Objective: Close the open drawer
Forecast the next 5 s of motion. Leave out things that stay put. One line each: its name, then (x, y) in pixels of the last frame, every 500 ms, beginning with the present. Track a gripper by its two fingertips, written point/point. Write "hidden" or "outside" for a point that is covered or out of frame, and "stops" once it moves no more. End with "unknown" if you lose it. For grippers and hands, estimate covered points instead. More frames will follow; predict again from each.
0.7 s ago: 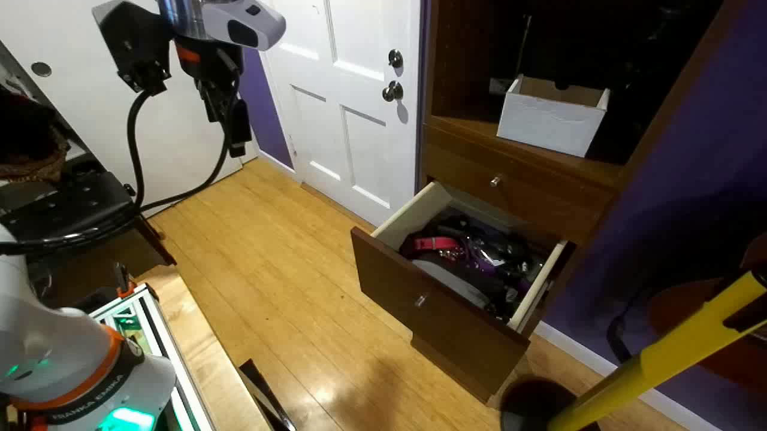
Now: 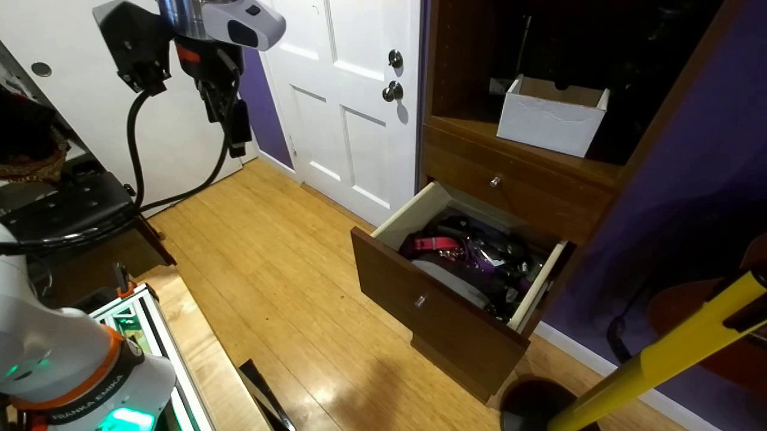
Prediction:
brown wooden drawer: (453, 280) (453, 280) (453, 280) (453, 280) (453, 280) (453, 280) (453, 280) (457, 275) (467, 263) (480, 246) (492, 233)
gripper: (238, 156)/(218, 124) (276, 182)/(251, 152) (332, 222)/(299, 195) (350, 265)/(332, 249) (358, 269)/(358, 269) (367, 269)/(367, 269) (368, 267)/(368, 267) (380, 265)/(380, 265) (392, 247)/(392, 247) (415, 223)/(415, 223) (428, 212)/(428, 212)

